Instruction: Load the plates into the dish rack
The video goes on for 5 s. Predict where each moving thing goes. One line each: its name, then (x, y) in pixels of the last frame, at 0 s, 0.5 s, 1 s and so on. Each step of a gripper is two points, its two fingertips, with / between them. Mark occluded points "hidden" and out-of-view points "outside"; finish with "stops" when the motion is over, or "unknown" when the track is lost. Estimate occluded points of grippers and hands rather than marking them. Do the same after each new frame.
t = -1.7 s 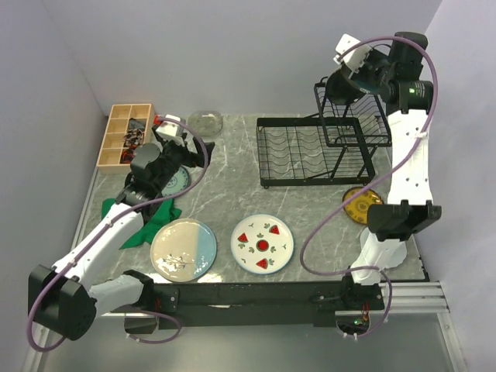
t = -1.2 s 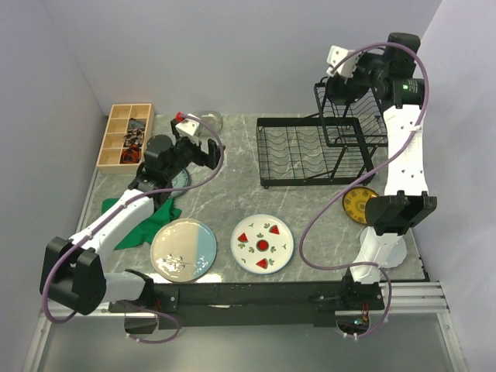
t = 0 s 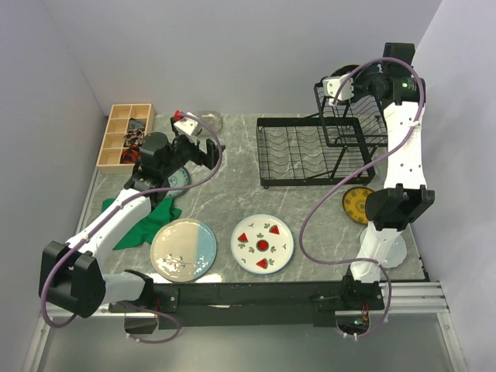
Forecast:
robot's left gripper: (202, 130)/(225, 146) (201, 135)/(224, 148) (198, 139)/(221, 151) stops
robot's right gripper: (353, 75)/(353, 73) (349, 79)/(349, 77) (353, 80)/(353, 79) (354, 82)/(354, 80) (352, 87)/(352, 85) (349, 89)/(349, 87) (348, 89)/(348, 87) (348, 89)/(348, 87) (348, 89)/(348, 87) (348, 83)/(348, 82) (347, 84)/(346, 82)

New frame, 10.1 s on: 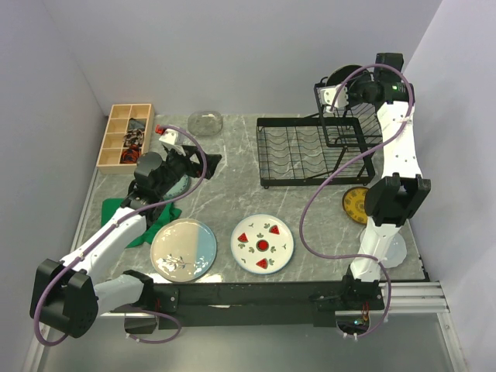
robot's left gripper: (198, 147)/(220, 155) (197, 149)/(220, 156) (197, 149)/(220, 156) (197, 149)/(220, 156) (197, 149)/(220, 156) (197, 149)/(220, 155) (179, 136)/(200, 127) (183, 143)/(193, 123) (182, 141)/(191, 128) (186, 136)/(191, 131) (190, 131)/(190, 131)
robot's right gripper: (344, 87)/(344, 86) (344, 88)/(344, 86) (344, 88)/(344, 86) (343, 92)/(342, 85) (343, 97)/(342, 80) (345, 93)/(348, 66) (338, 93)/(357, 64) (280, 179)/(284, 167) (274, 170)/(279, 156) (276, 173)/(280, 157) (271, 156)/(277, 140)

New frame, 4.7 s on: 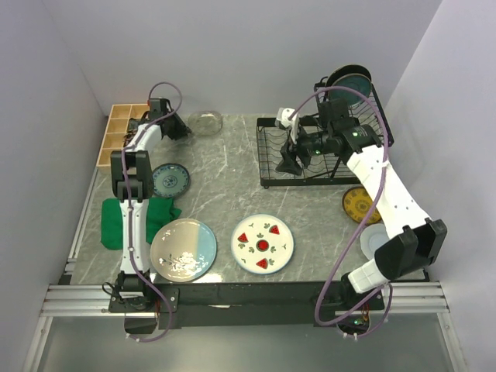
clear glass plate: (205, 123) (206, 125) (215, 96) (229, 99) (241, 94) (275, 80) (329, 60) (351, 75) (355, 84) (352, 86) (348, 88)
robot's left gripper: (187, 135)/(191, 132) (190, 129)/(190, 129) (193, 102)/(193, 102) (208, 108)/(208, 108) (208, 112)/(208, 112) (193, 121)/(206, 114) (173, 130)/(188, 123) (179, 134)/(193, 127) (178, 131)/(193, 123) (180, 126)/(194, 119) (182, 128)/(195, 120)
robot's right gripper: (276, 170)/(280, 153) (266, 144)/(277, 124) (248, 99)/(266, 92) (235, 95)/(251, 96) (246, 99)/(246, 99) (281, 76)/(281, 76) (349, 40)/(349, 40) (378, 56)/(378, 56) (371, 65)/(371, 65) (366, 68)/(366, 68) (360, 69)/(360, 69)

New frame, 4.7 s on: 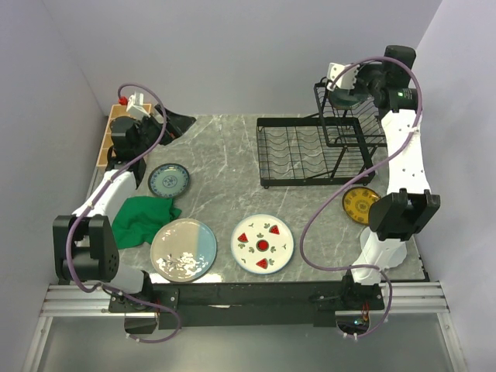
robot's left gripper: (181, 126)/(194, 119) (182, 128)/(195, 120) (182, 129)/(195, 121) (182, 132)/(195, 123) (182, 133)/(195, 124) (182, 133)/(195, 124) (182, 133)/(195, 124) (174, 135)/(186, 122) (150, 159)/(168, 142) (144, 179)/(163, 163) (147, 192)/(161, 182)
robot's right gripper: (364, 69)/(364, 69) (355, 70)/(355, 70) (347, 78)/(347, 78) (346, 76)/(346, 76) (349, 79)/(349, 79) (351, 83)/(351, 83) (349, 87)/(350, 80) (352, 93)/(358, 71) (298, 115)/(313, 88) (251, 178)/(254, 155) (252, 185)/(255, 164)

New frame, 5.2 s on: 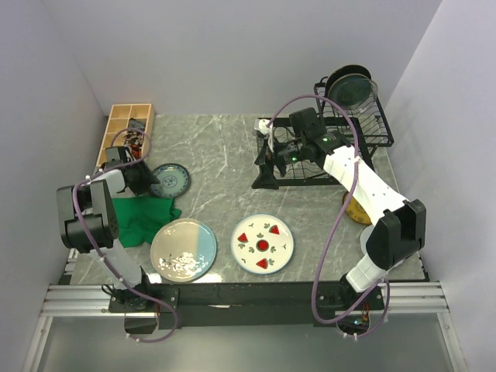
small blue patterned plate: (169, 181) (179, 178) (196, 155) (215, 145) (222, 139) (268, 100) (328, 81) (361, 85) (358, 94) (357, 88) (352, 91)
robot's left gripper: (150, 188)/(159, 182) (161, 181)/(161, 181) (177, 160)/(177, 160) (200, 149)/(200, 149) (203, 144)/(203, 144) (188, 139)/(199, 132) (173, 146)/(189, 138) (180, 146)/(195, 138) stops
robot's right gripper: (252, 186)/(255, 165) (254, 188)/(257, 167) (242, 168)/(251, 154) (230, 135)/(246, 134) (235, 136)/(235, 136) (263, 102)/(263, 101) (332, 67)/(333, 65) (379, 77)/(379, 76) (374, 87)/(375, 86) (371, 79)/(371, 78) (366, 81)/(367, 80)

